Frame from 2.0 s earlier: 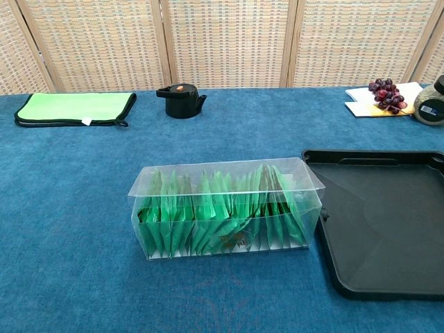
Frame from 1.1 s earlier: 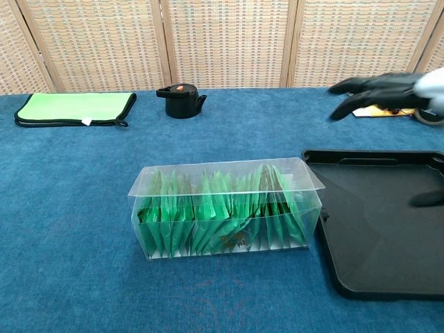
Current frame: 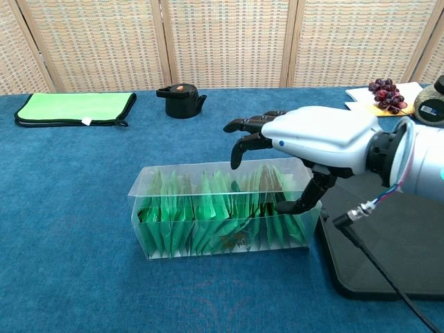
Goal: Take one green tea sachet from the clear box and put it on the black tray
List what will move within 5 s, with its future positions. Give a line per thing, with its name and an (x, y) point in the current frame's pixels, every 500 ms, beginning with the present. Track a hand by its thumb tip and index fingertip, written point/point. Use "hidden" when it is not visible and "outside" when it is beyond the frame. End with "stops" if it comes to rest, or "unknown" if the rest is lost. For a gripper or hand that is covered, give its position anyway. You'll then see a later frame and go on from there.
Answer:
clear plastic box lid: (225, 179) (224, 166) (223, 148) (221, 134) (220, 130) (221, 131) (221, 145) stops
five-fingered robot hand: (275, 207)/(234, 168) (249, 171)/(230, 160) (234, 146)/(219, 142) (207, 119)/(195, 114) (206, 116)/(195, 112) (205, 111)/(183, 96) (215, 113)/(172, 66) (254, 160)/(201, 121) (243, 179)/(202, 152) (220, 183)/(188, 163) (208, 187)/(181, 173)

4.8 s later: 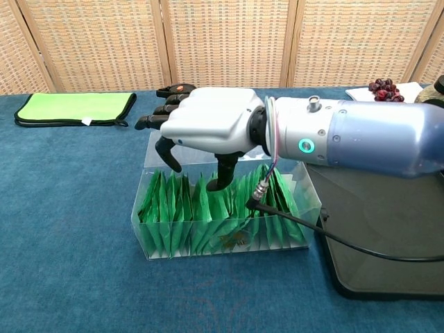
green tea sachet: (201, 212) (201, 212) (201, 212) (201, 212) (201, 212) (199, 212) (201, 202) (199, 170) (245, 112) (345, 89) (404, 140)
five-fingered robot hand: (207, 187)/(179, 171) (208, 186)/(184, 174) (209, 185)/(193, 178) (209, 185)/(201, 180) (208, 185)/(205, 183) (206, 184)/(203, 182) (207, 173)/(204, 171) (210, 134)/(207, 131) (265, 75)/(260, 70) (369, 56)/(364, 50) (434, 113)/(429, 109)

